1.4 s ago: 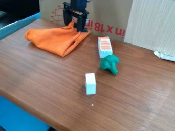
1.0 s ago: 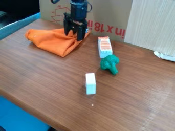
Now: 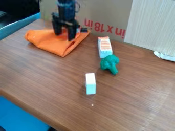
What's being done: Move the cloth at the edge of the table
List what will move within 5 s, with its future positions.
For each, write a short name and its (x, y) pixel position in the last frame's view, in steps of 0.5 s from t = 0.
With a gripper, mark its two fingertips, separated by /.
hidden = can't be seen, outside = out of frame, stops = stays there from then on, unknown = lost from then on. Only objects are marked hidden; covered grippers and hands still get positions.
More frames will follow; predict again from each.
orange cloth: (57, 40) (59, 40) (58, 41) (56, 48) (54, 56) (51, 65) (51, 64) (54, 53) (57, 45) (60, 41) (62, 40)
black robot gripper: (58, 35)/(71, 41) (59, 39)/(72, 44) (58, 42)/(69, 48) (56, 50)/(67, 57) (54, 58)/(63, 66) (51, 67)/(60, 77) (51, 65)/(60, 74) (54, 54)/(64, 62) (56, 46)/(67, 53) (60, 42)/(68, 49) (62, 41)/(68, 49)

